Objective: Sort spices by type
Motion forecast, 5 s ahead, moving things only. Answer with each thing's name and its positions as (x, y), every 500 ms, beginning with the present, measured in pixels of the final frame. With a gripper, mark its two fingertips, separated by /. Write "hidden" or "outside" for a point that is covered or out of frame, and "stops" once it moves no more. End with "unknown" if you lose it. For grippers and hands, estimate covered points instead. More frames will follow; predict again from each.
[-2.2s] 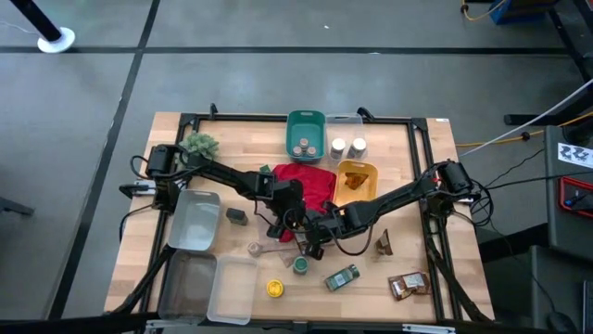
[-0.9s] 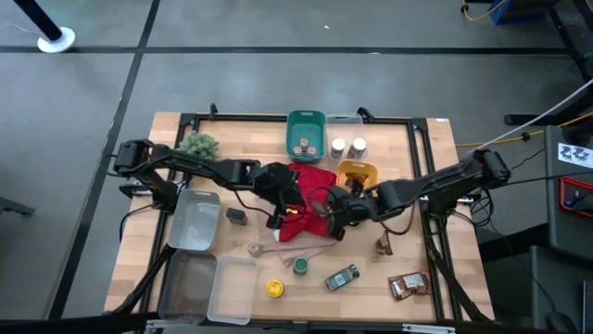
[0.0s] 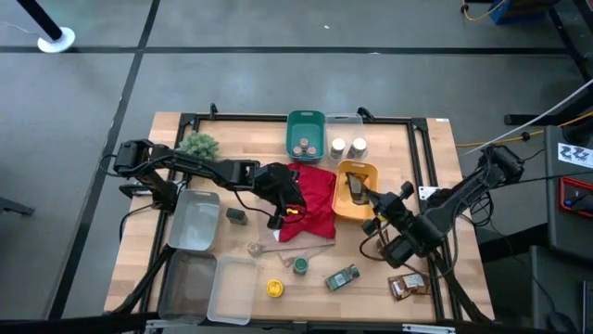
robot's right gripper: (366, 190)/(366, 190) (371, 185)/(371, 185) (373, 185)/(373, 185) (371, 187)/(374, 185) (371, 191)/(375, 187) (372, 214)/(376, 210) (385, 239)/(389, 234) (384, 241)/(395, 232) (378, 248)/(388, 240) (381, 244)/(383, 243) (365, 224)/(366, 224)

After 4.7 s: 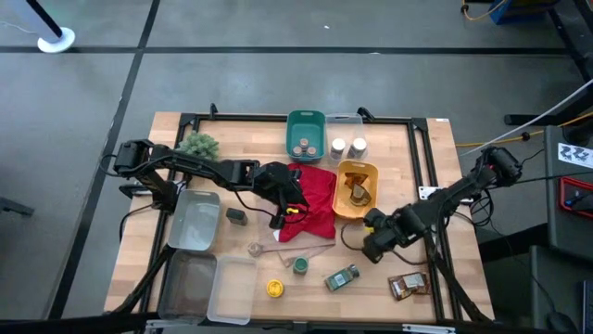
robot's left gripper: (309, 208)/(307, 213) (309, 208)/(307, 213) (309, 208)/(307, 213) (309, 208)/(307, 213) (309, 208)/(307, 213) (309, 206)/(307, 212) (306, 188)/(306, 193) (298, 177)/(296, 188) (283, 174)/(278, 184) (276, 176)/(270, 184) (276, 177)/(270, 184)
robot's right gripper: (376, 240)/(377, 240) (359, 208)/(360, 208) (361, 200)/(362, 199) (361, 205)/(362, 204) (361, 211)/(365, 204) (368, 217)/(372, 209) stops

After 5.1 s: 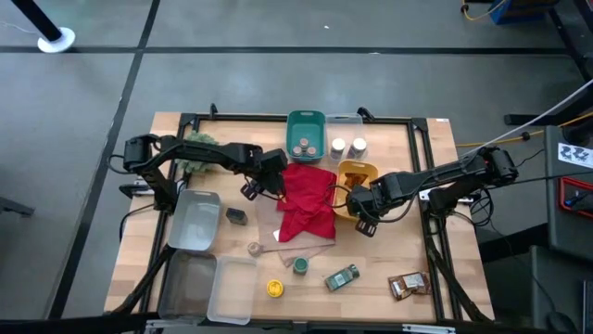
dark spice jar with green lid: hidden hidden hidden (266, 159) (239, 160) (207, 173) (183, 184) (182, 192) (188, 193) (196, 194) (206, 196)
robot's left gripper: (277, 176)/(270, 184) (276, 176)/(269, 183) (274, 179)/(271, 184) (276, 177)/(274, 183) (257, 177)/(259, 184) (228, 192)/(231, 199) (213, 196)/(216, 202) (211, 202)/(216, 206) (208, 199)/(213, 203) (210, 194)/(216, 197) (213, 198)/(219, 200)

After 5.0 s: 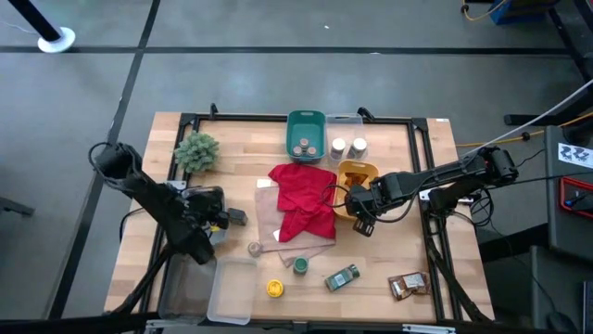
dark spice jar with green lid: (206, 196) (207, 196) (207, 205) (207, 205) (209, 202) (211, 199) (214, 197) (227, 201) (250, 207) (272, 211) (286, 208)
robot's left gripper: (213, 198)/(219, 200) (216, 202)/(223, 204) (212, 207)/(223, 212) (215, 208)/(220, 210) (216, 206)/(221, 208) (221, 203)/(226, 206) (223, 202)/(228, 205) (231, 193)/(236, 196) (251, 201)/(255, 206) (274, 207)/(277, 214) (286, 205)/(288, 212)
robot's right gripper: (362, 216)/(366, 208) (362, 216)/(366, 208) (362, 216)/(366, 208) (362, 216)/(365, 208) (350, 217)/(353, 209) (337, 219)/(338, 210) (324, 219)/(324, 210) (299, 206)/(299, 196) (298, 203)/(298, 193) (298, 209)/(297, 190) (298, 216)/(293, 196)

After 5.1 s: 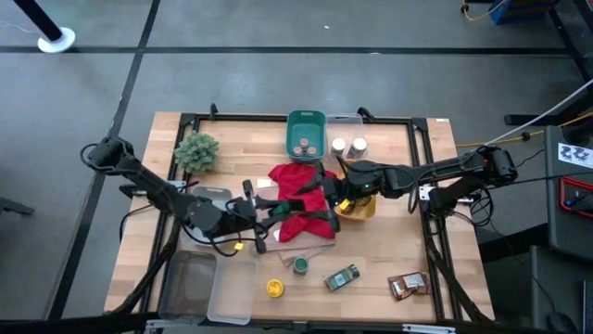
dark spice jar with green lid: (288, 207) (291, 205) (299, 209) (307, 213) (314, 216) (317, 218) (320, 221) (319, 221) (318, 222) (302, 212) (263, 189)
robot's left gripper: (288, 204)/(290, 211) (290, 201)/(292, 209) (289, 199)/(292, 210) (295, 191)/(300, 203) (311, 198)/(313, 211) (316, 205)/(318, 219) (318, 209)/(319, 221) (319, 215)/(319, 222) (319, 215)/(319, 222) (308, 210)/(309, 218) (262, 182)/(265, 189)
robot's right gripper: (297, 215)/(293, 195) (296, 211)/(294, 199) (301, 214)/(299, 205) (313, 218)/(311, 210) (319, 219)/(319, 211) (324, 221)/(324, 213) (325, 223)/(325, 216) (325, 223)/(325, 216) (323, 224)/(322, 213) (331, 223)/(330, 210) (339, 213)/(338, 199)

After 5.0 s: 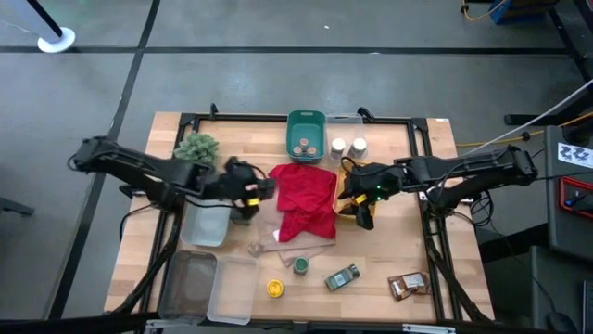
dark spice jar with green lid: (263, 189) (230, 194) (216, 198) (212, 199) (212, 200) (213, 201) (216, 201) (221, 199) stops
robot's left gripper: (262, 182)/(265, 189) (222, 188)/(227, 194) (216, 194)/(222, 198) (218, 197)/(224, 200) (216, 205)/(226, 210) (215, 208)/(225, 215) (223, 221)/(230, 231) (240, 214)/(243, 227) (240, 208)/(241, 221) stops

